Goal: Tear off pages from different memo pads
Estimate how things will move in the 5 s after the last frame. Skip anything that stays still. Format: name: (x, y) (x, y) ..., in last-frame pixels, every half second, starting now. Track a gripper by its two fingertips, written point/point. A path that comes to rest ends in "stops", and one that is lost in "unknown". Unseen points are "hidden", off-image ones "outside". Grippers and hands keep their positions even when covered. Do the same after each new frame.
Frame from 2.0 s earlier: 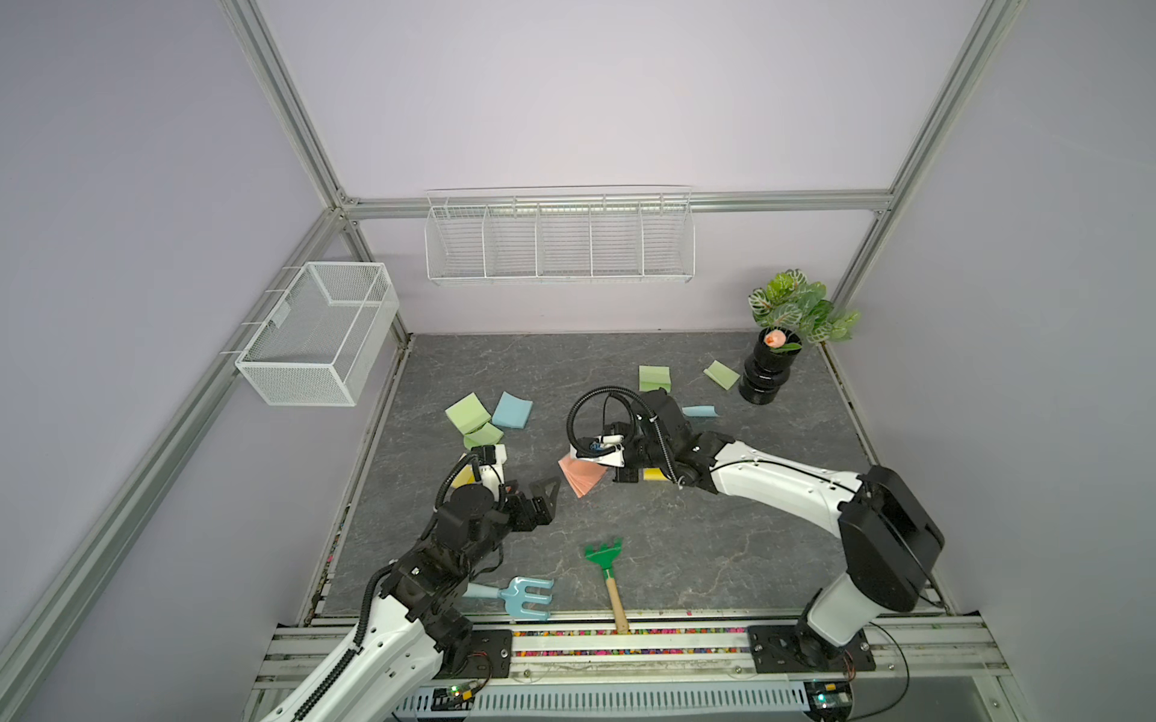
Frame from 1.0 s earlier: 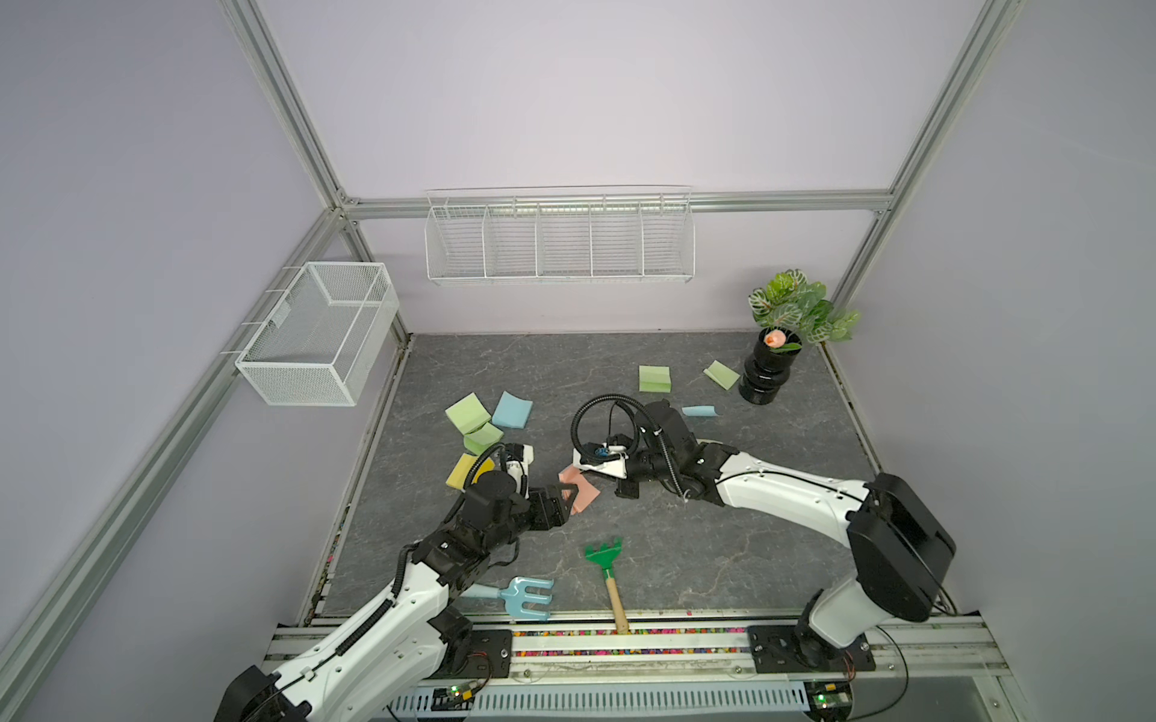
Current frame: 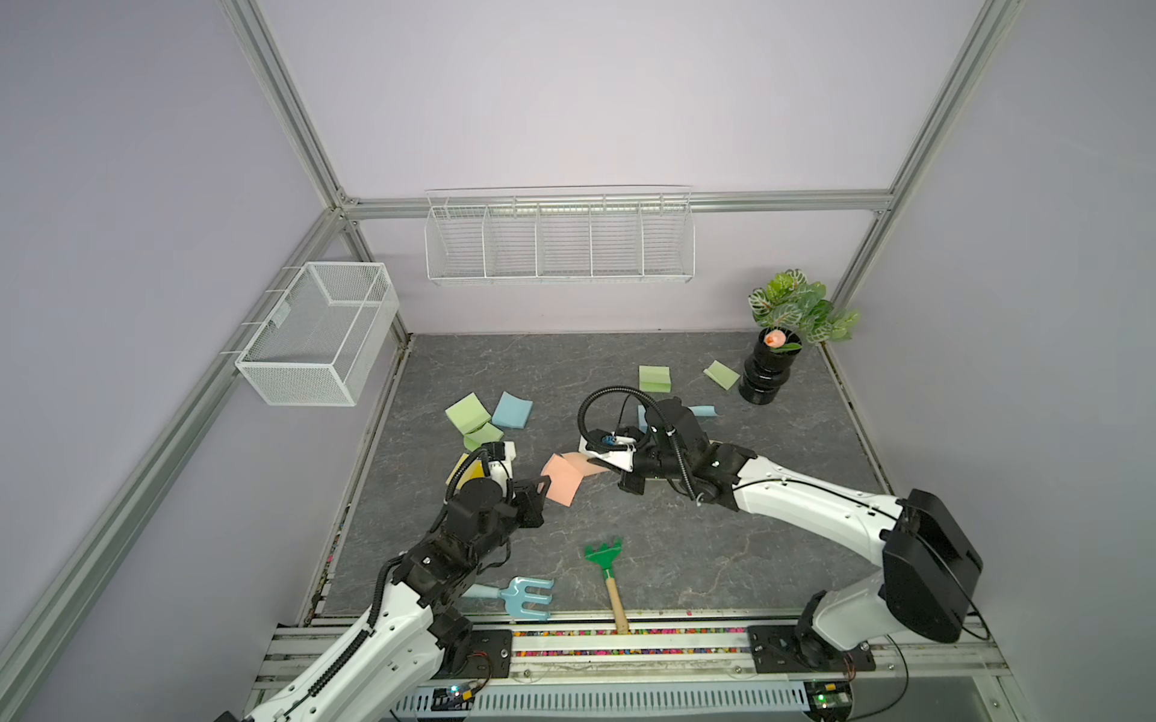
pink memo pad: (562, 478) (540, 486) (538, 484) (547, 487) (546, 487) stops
pink memo page: (583, 464) hidden (661, 437) (647, 439) (643, 439) (643, 439) hidden hidden (749, 501) (738, 511) (733, 504)
robot's right gripper: (590, 459)/(590, 458) (607, 447)/(607, 445) (711, 485)/(710, 479) (682, 452)/(690, 426) (640, 441)/(648, 417) (637, 447)/(641, 430) (639, 445)/(639, 444) (667, 415)/(667, 414) (732, 491)/(734, 491) stops

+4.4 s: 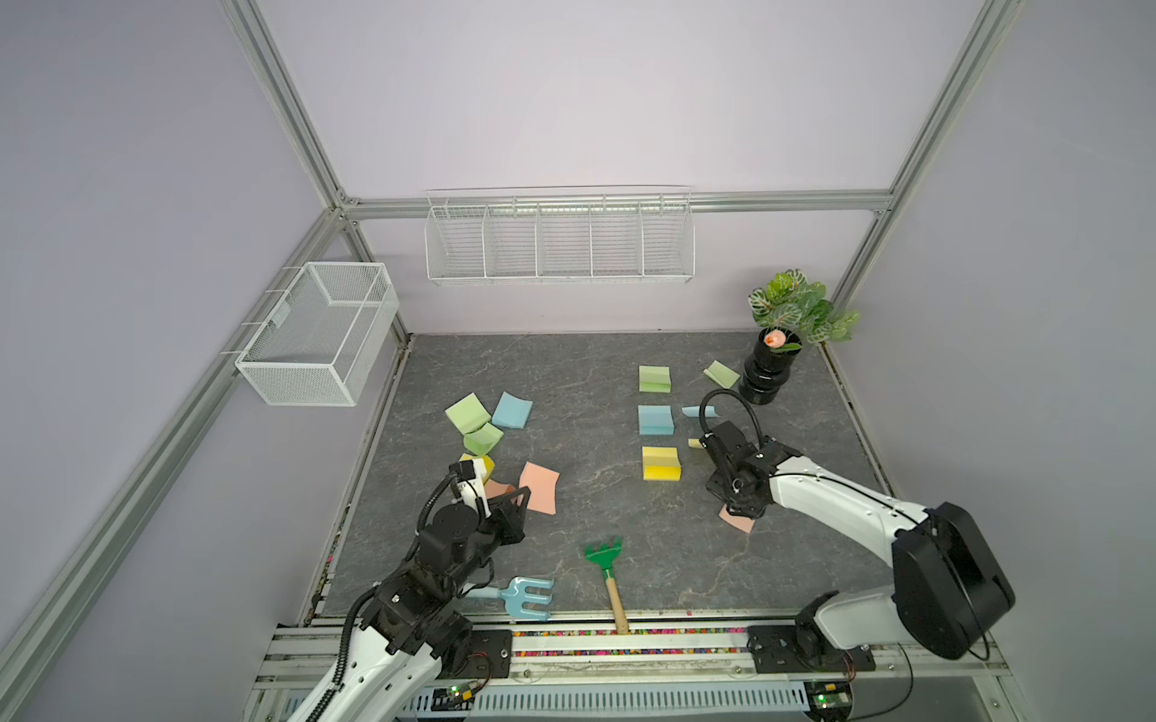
pink memo pad: (536, 487) (536, 488) (536, 489) (538, 489) (539, 489) (540, 489) (540, 489) (559, 486) (605, 495) (647, 503) (656, 500)
pink memo page: (739, 513) (734, 505) (730, 498) (730, 494) (731, 493) (732, 494) (731, 491) stops
robot's left gripper: (524, 491)/(527, 490) (524, 491)/(527, 491) (525, 492)/(528, 491) (526, 493)/(529, 492) (527, 493)/(530, 492) (528, 493)/(531, 492) (528, 493)/(531, 492) (543, 489)/(546, 488) (589, 496)/(591, 496) (641, 502)/(644, 502) (649, 500)/(651, 499)
robot's right gripper: (731, 491)/(732, 492) (729, 483)/(730, 485) (722, 474)/(730, 488) (717, 460)/(731, 485) (716, 467)/(733, 488) (711, 466)/(730, 481) (704, 466)/(723, 480) (699, 462)/(717, 476) (710, 437)/(733, 454) (726, 452)/(765, 457) (728, 460)/(766, 464)

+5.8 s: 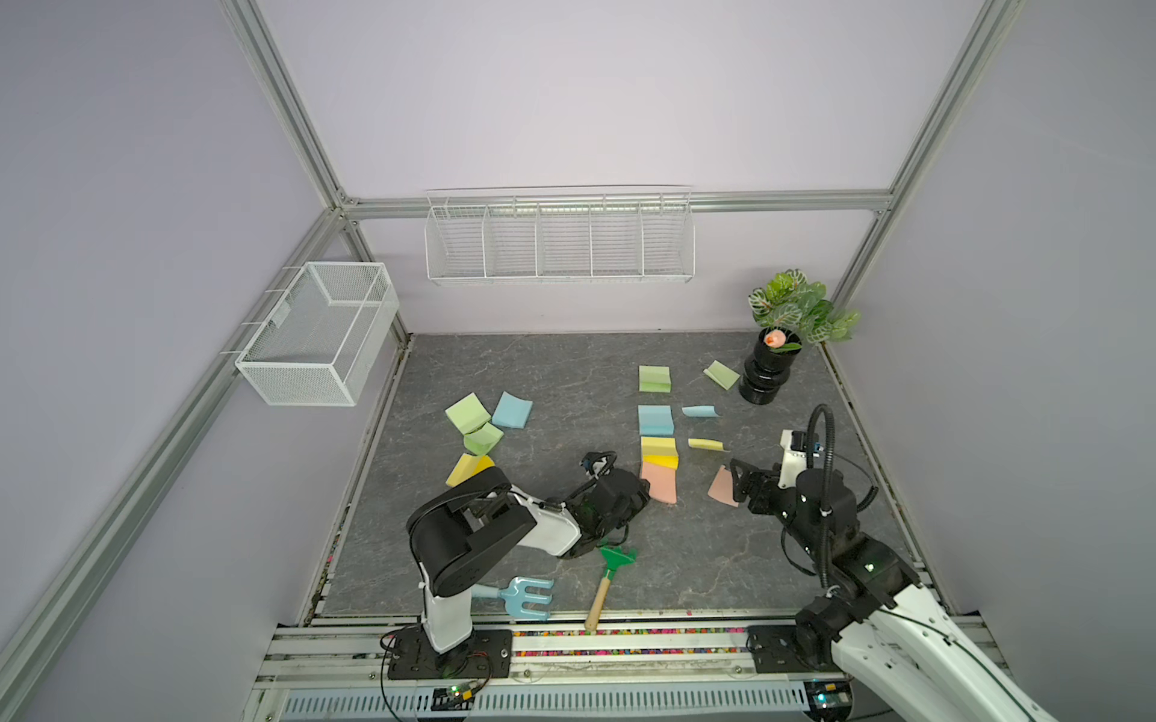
pink memo pad: hidden (493, 500) (495, 501) (499, 504) (514, 503) (542, 502) (570, 500) (583, 500) stops
pink memo page: hidden (493, 500) (495, 501) (499, 504) (514, 503) (542, 502) (570, 500) (583, 500) stops
robot's left gripper: (646, 487)/(648, 485) (642, 489)/(658, 478) (546, 447)/(579, 430) (464, 505)/(494, 483) (482, 507)/(508, 489) (518, 497)/(541, 484) (557, 506)/(579, 495) (547, 499)/(572, 487) (546, 506)/(571, 496) (571, 508)/(593, 498) (559, 507)/(586, 500)
robot's right gripper: (734, 460)/(773, 465) (736, 461)/(775, 465) (727, 458)/(764, 459) (710, 462)/(744, 459) (710, 463)/(744, 461) (708, 463)/(742, 461) (702, 468)/(736, 466) (676, 472)/(711, 466) (647, 470)/(681, 462) stops

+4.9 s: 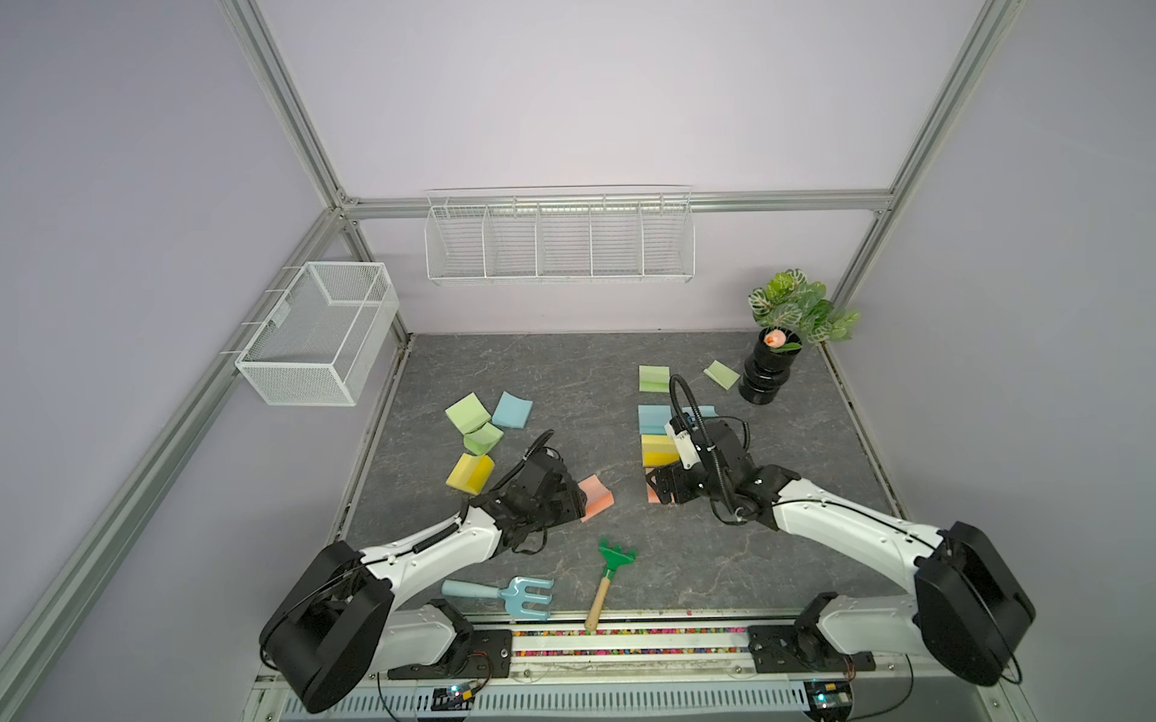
robot's right gripper: (647, 477)/(680, 465) (647, 479)/(680, 466) (645, 484)/(677, 471) (644, 486)/(676, 472) (643, 487)/(675, 473) (642, 487)/(674, 473) (641, 487)/(672, 474) (640, 488)/(671, 475) (638, 489)/(669, 475) (637, 489)/(668, 475) (615, 483)/(646, 467)

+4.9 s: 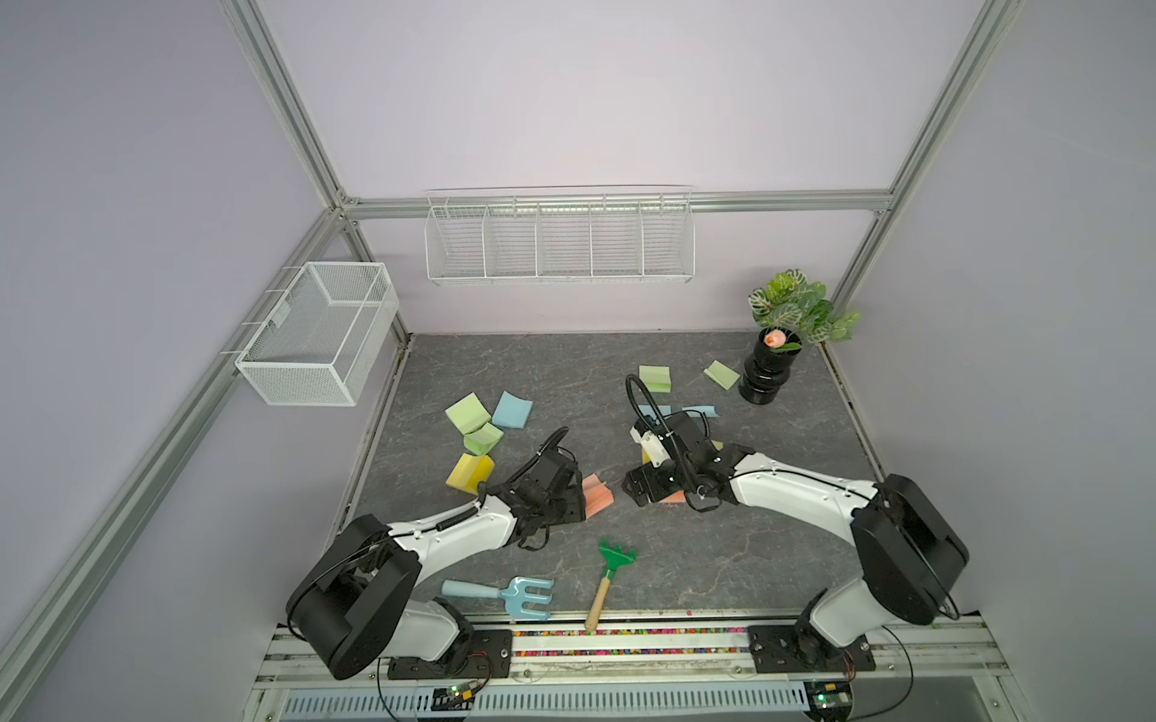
pink memo pad: (592, 496) (594, 496) (591, 497) (589, 498) (589, 496) (588, 498) (588, 508) (591, 508) (585, 501) (573, 491) (558, 492)
pink memo page: (592, 496) (594, 496) (591, 497) (589, 498) (589, 496) (588, 498) (588, 505) (591, 504) (600, 488) (612, 466) hidden
robot's left gripper: (557, 505)/(584, 502) (553, 502)/(581, 498) (535, 496)/(565, 492) (506, 498)/(538, 491) (492, 500)/(525, 490) (506, 500)/(538, 494) (557, 495)/(583, 501) (577, 499)/(587, 504) (582, 501)/(584, 502) (564, 490)/(567, 491) (538, 492)/(541, 492)
robot's right gripper: (622, 486)/(653, 470) (602, 486)/(632, 467) (585, 491)/(610, 460) (581, 497)/(591, 466) (582, 488)/(582, 486) (584, 491)/(584, 490) (594, 495)/(594, 493) (598, 501)/(597, 499) (603, 494)/(603, 493) (618, 473)/(619, 472) (691, 499)/(692, 497)

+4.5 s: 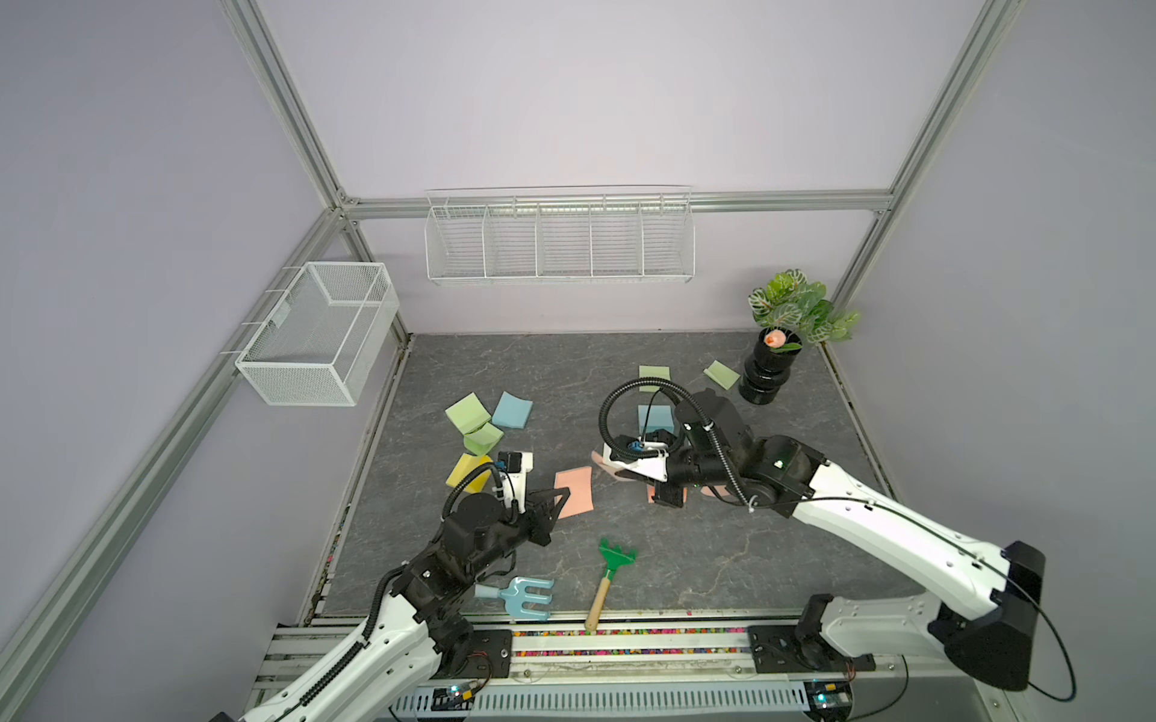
pink memo pad: (573, 491) (558, 492) (549, 494) (566, 498) (603, 506) (660, 526) (673, 536) (671, 541) stops
pink memo page: (612, 466) hidden hidden hidden (717, 523) stops
robot's left gripper: (564, 490)/(567, 491) (538, 492)/(541, 492) (538, 494)/(541, 493) (543, 495)/(546, 495) (591, 510)/(593, 510) (654, 527)/(657, 527) (667, 535)/(670, 534) (655, 539)/(679, 534) (603, 479)/(640, 477) (487, 426)/(528, 407) (491, 409)/(520, 396)
robot's right gripper: (618, 473)/(619, 472) (691, 499)/(692, 497) (719, 523)/(719, 522) (727, 543)/(724, 525) (733, 481)/(773, 445) (732, 465)/(778, 449) (708, 480)/(749, 468) (696, 483)/(736, 476) (684, 476)/(723, 468) (675, 478)/(711, 466) (671, 481)/(707, 468)

